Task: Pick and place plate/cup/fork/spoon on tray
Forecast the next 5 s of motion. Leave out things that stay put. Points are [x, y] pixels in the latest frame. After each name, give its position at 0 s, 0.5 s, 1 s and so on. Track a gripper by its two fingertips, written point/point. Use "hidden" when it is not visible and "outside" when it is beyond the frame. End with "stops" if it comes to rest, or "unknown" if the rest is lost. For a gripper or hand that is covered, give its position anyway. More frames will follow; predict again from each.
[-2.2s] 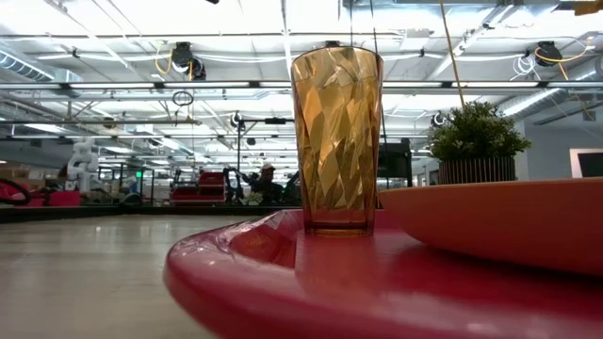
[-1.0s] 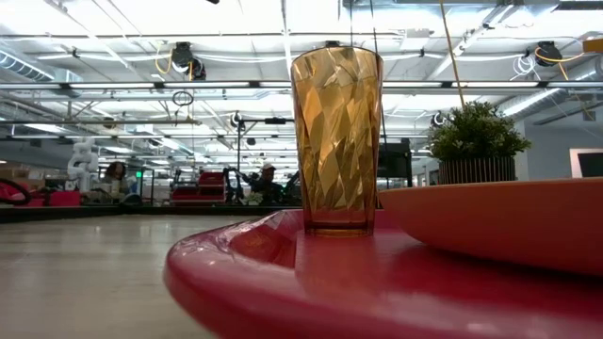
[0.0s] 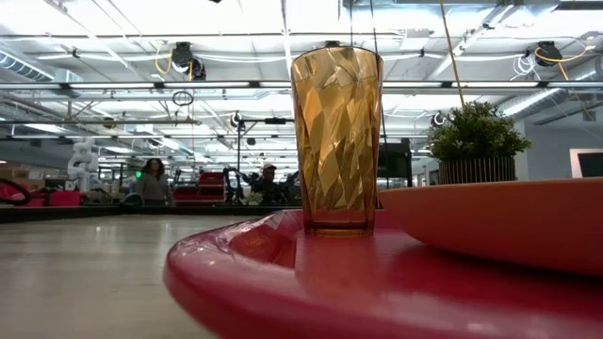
robot's left gripper: [222, 0]/outside outside outside outside [204, 19]/[204, 19] [193, 56]/[193, 55] [194, 59]/[194, 59] [197, 64]/[197, 63] [198, 63]/[198, 63] [198, 71]/[197, 71] [192, 79]/[192, 79]
robot's right gripper: outside [581, 57]/[579, 68] outside outside [497, 18]/[497, 18] [501, 37]/[501, 37] [493, 49]/[493, 49] [478, 38]/[478, 38] [486, 65]/[486, 65] [486, 89]/[486, 89] [482, 55]/[482, 55]

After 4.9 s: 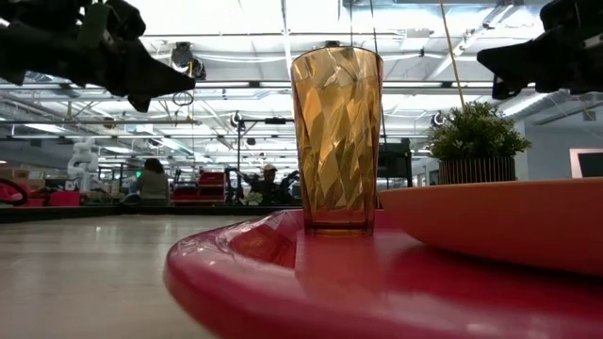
robot's left gripper: [195, 79]/[195, 79] [178, 91]/[178, 90] [164, 90]/[164, 90] [149, 78]/[149, 78] [143, 77]/[143, 77] stops

